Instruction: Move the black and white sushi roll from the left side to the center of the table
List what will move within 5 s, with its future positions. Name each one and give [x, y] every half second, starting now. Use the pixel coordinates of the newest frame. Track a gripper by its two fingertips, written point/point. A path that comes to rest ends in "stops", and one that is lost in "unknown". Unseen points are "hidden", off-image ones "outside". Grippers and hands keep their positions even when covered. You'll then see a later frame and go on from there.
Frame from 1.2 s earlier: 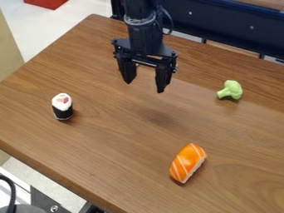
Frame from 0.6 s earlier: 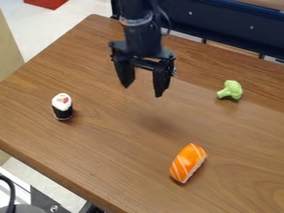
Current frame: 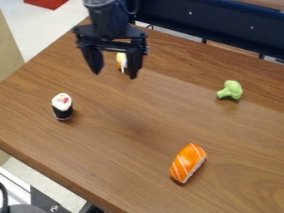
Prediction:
black and white sushi roll: [63, 107] [63, 107] [63, 107] [63, 107] [62, 107] [56, 106] [56, 105] [55, 100] [54, 95] [75, 88] [109, 82]
black robot gripper: [97, 74]/[133, 79] [61, 69]/[98, 72] [43, 76]/[79, 79] [36, 87]/[70, 91] [30, 104]/[63, 107] [33, 109]/[64, 112] [39, 106]/[70, 109] [41, 99]/[68, 102] [44, 92]/[65, 95] [66, 85]/[84, 89] [100, 79]/[118, 83]

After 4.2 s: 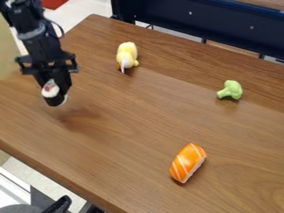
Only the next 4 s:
black and white sushi roll: [54, 92] [88, 86] [122, 79] [150, 77] [149, 91] [149, 106] [149, 109] stops
black robot gripper: [45, 89]/[64, 92] [79, 83]/[98, 86] [114, 77]/[132, 80] [141, 75]/[160, 79] [138, 90]/[162, 95] [135, 105]/[164, 111] [132, 97]/[163, 103] [128, 83]/[161, 88] [125, 75]/[160, 80]

